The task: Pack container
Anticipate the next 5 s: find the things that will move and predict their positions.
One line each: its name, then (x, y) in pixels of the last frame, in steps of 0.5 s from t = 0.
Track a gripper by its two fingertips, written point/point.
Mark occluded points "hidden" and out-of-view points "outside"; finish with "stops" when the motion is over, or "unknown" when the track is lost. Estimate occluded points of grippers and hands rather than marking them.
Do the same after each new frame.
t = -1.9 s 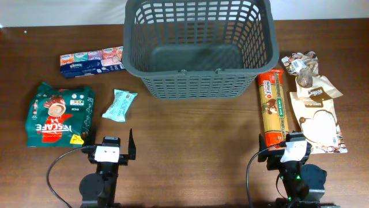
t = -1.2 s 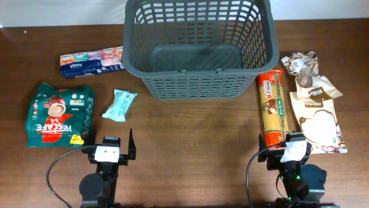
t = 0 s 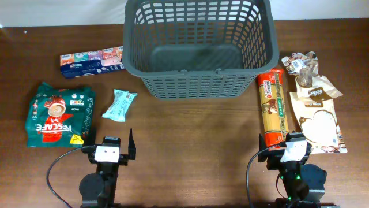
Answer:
robot's left gripper: (98, 127)/(130, 129) (99, 127)/(131, 129) (101, 127)/(132, 129) (89, 126)/(123, 125) (77, 83)/(113, 82) (79, 82)/(112, 80) (61, 89)/(95, 83) (41, 99)/(76, 92) (56, 111)/(86, 108) (71, 116)/(96, 115) (80, 113)/(80, 113)
robot's right gripper: (261, 135)/(291, 132) (261, 135)/(291, 132) (256, 136)/(285, 131) (260, 134)/(291, 127) (293, 92)/(336, 84) (308, 80)/(349, 83) (339, 93)/outside stops

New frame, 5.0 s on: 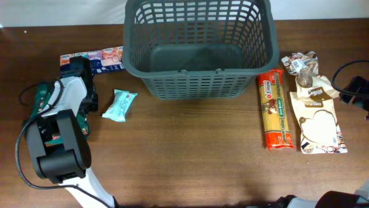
green Nescafe coffee bag: (60, 114) (60, 113) (61, 111) (66, 108) (68, 108) (68, 108) (68, 108) (69, 106) (74, 102) (69, 96) (58, 72)
robot's left gripper: (80, 113)/(80, 113) (80, 112)/(80, 112) (71, 89)/(71, 89) (70, 85)/(70, 85) (56, 96)/(69, 92) (35, 111)/(59, 100) (35, 119)/(55, 107) (56, 119)/(63, 113) (65, 109)/(65, 109) (63, 96)/(63, 96) (38, 76)/(38, 76)

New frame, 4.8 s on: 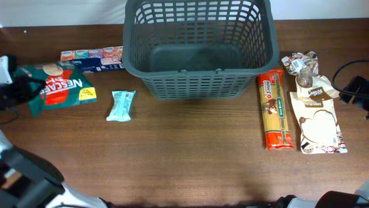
green Nescafe coffee bag: (58, 87) (60, 41) (85, 5) (137, 10) (186, 20) (187, 28) (189, 37) (181, 50) (173, 63) stops
robot's left gripper: (44, 81)/(44, 81) (42, 49)/(42, 49) outside outside (174, 18)/(174, 18) (178, 28)/(178, 28) (179, 45)/(179, 45) (178, 46)/(181, 47) (179, 29)/(184, 30) outside (78, 50)/(96, 45)

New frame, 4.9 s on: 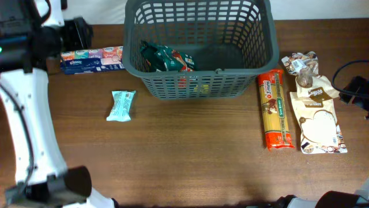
robot's left gripper: (74, 38)/(93, 34) (86, 57)/(103, 53) (92, 55)/(105, 47) (93, 55)/(106, 33) (101, 72)/(104, 53) (94, 66)/(94, 44) (96, 73)/(95, 53) (97, 73)/(96, 55) (97, 72)/(96, 55) (97, 74)/(96, 54) (95, 62)/(95, 61)

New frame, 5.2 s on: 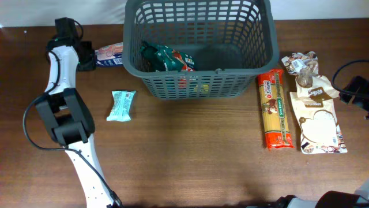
Kleenex tissue multipack: (94, 57) (95, 42) (90, 26) (89, 12) (142, 11) (189, 12) (201, 20) (202, 41) (202, 46) stops
robot's left gripper: (95, 62)/(95, 60) (105, 51)/(105, 50) (81, 19)/(82, 18) outside outside (188, 1)/(189, 4) (193, 14)/(196, 23) outside/(201, 1) outside/(126, 3) (75, 52)/(106, 55) (99, 87)/(125, 88)

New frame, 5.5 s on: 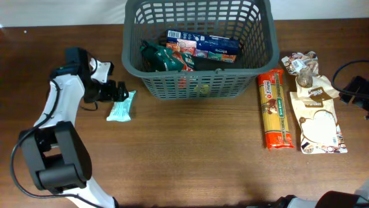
small light teal packet: (121, 106) (121, 106) (119, 106) (115, 106) (104, 84) (82, 29) (138, 10) (186, 30) (224, 48) (224, 58) (224, 68)
robot's left gripper: (105, 97)/(128, 95) (112, 106)/(132, 103) (110, 107)/(127, 106) (108, 109)/(122, 109) (114, 101)/(122, 100) (79, 28)/(89, 26) (145, 1)/(152, 8) (209, 23)/(211, 32) (219, 40)/(221, 52) (213, 30)/(221, 53) outside

